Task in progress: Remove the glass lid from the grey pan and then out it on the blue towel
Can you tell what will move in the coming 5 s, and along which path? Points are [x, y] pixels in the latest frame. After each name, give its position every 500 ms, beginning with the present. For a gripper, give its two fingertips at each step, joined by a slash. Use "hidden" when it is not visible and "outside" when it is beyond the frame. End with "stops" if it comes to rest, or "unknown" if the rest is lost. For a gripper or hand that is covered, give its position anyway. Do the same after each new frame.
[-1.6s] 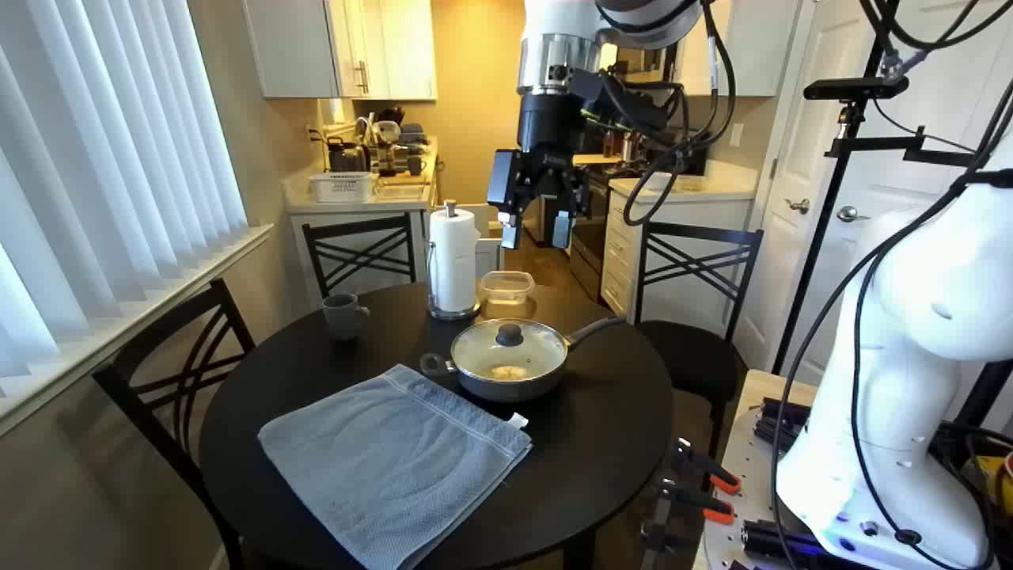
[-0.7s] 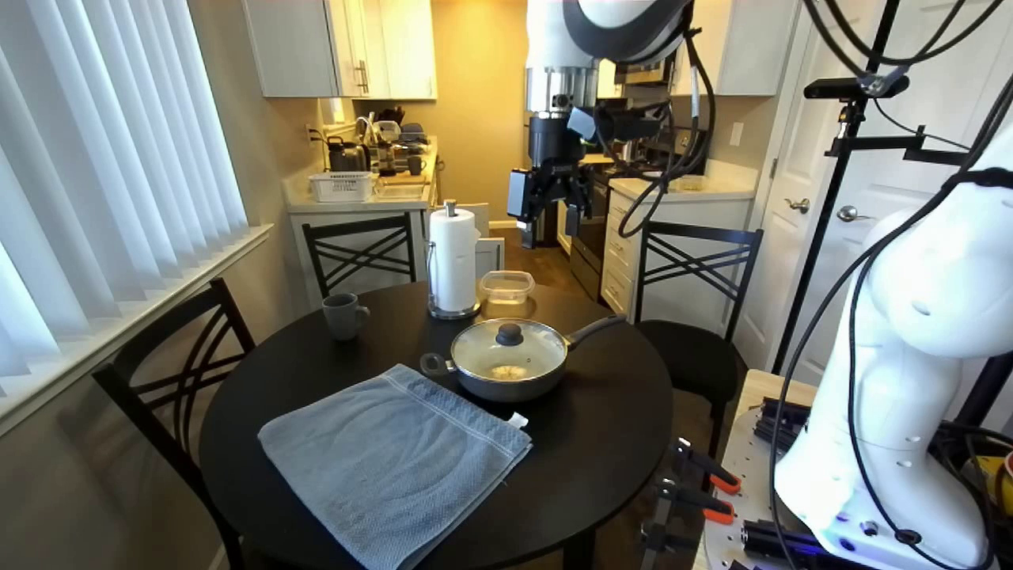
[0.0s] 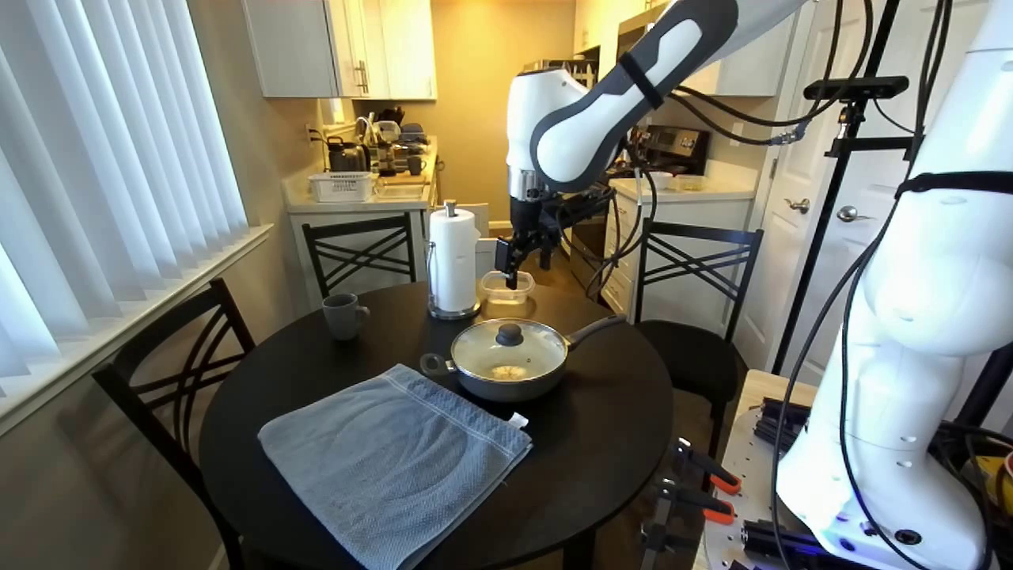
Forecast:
gripper: [543, 270]/[513, 287] [539, 282]/[509, 298] [541, 285]/[512, 302] [533, 317]/[507, 333] [527, 328]/[502, 342] stops

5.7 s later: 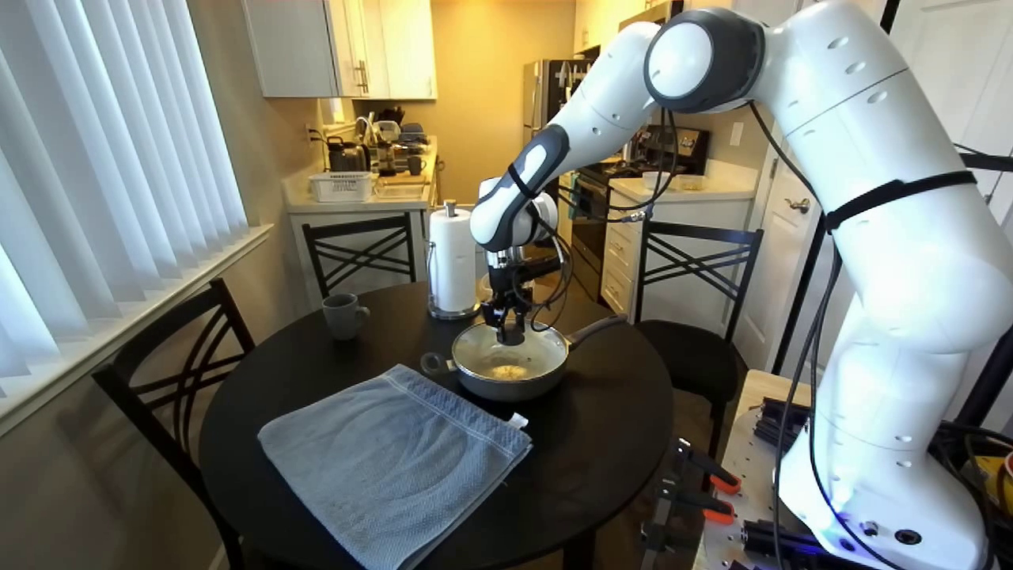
glass lid with dark knob: [510, 348] [510, 348] [507, 349] [494, 352] [472, 381] [450, 411] [431, 433] [422, 435] [414, 439] [413, 446] [412, 453]
gripper: [520, 332]/[502, 341] [519, 332]/[502, 340] [517, 328]/[499, 336] [502, 328]/[486, 340] [469, 353]/[456, 369] [450, 382]/[440, 400] [430, 405]/[424, 422] [420, 398]/[416, 416] [416, 409]/[411, 428] [412, 414]/[407, 436] [419, 393]/[414, 423]

